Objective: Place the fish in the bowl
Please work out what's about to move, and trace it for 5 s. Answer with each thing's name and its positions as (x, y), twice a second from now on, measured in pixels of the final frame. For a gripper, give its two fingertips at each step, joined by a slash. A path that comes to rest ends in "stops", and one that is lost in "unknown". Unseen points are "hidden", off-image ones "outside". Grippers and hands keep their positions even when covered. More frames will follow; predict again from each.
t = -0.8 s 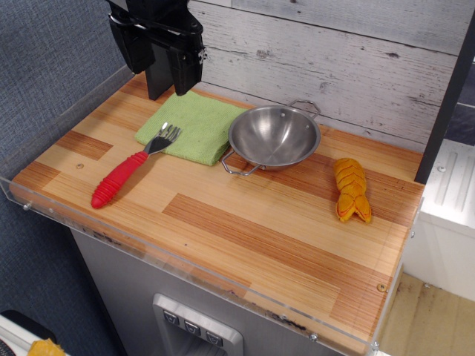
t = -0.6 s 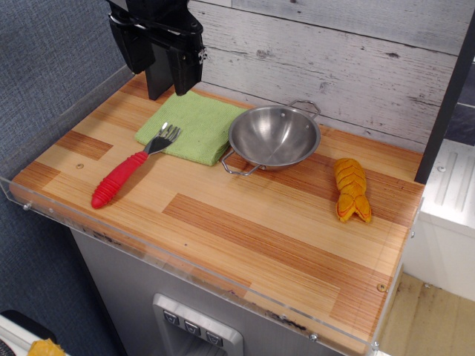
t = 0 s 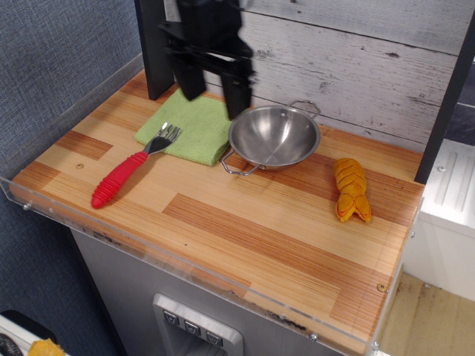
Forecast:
orange plush fish: (352, 190) (352, 190) (352, 190) (352, 190) (352, 190) (352, 190) (352, 190) (350, 189) (342, 189) (325, 165) (307, 125)
black robot gripper: (194, 97)/(235, 116) (278, 127)/(324, 152) (324, 151)/(373, 177) (335, 160)/(384, 187) (323, 159)/(369, 187) (317, 165)/(362, 192) (317, 172)/(360, 198) (324, 177)/(358, 198) (326, 182)/(348, 197) (311, 157)/(329, 169) (292, 113)/(310, 125)

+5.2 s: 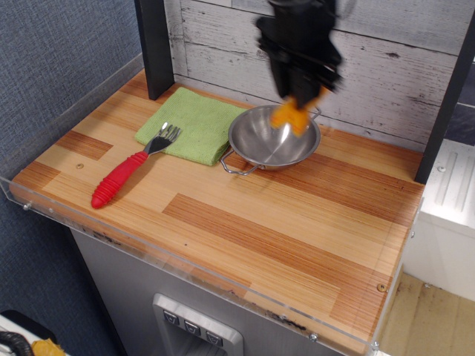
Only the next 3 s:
orange plush fish: (299, 108) (261, 108) (255, 124) (261, 135) (264, 142) stops
black robot gripper: (285, 96)/(303, 108) (245, 101)/(262, 111) (236, 113)/(258, 125) (224, 82)/(257, 103) (206, 53)/(245, 81) (210, 74)/(253, 94) (186, 97)/(236, 114)

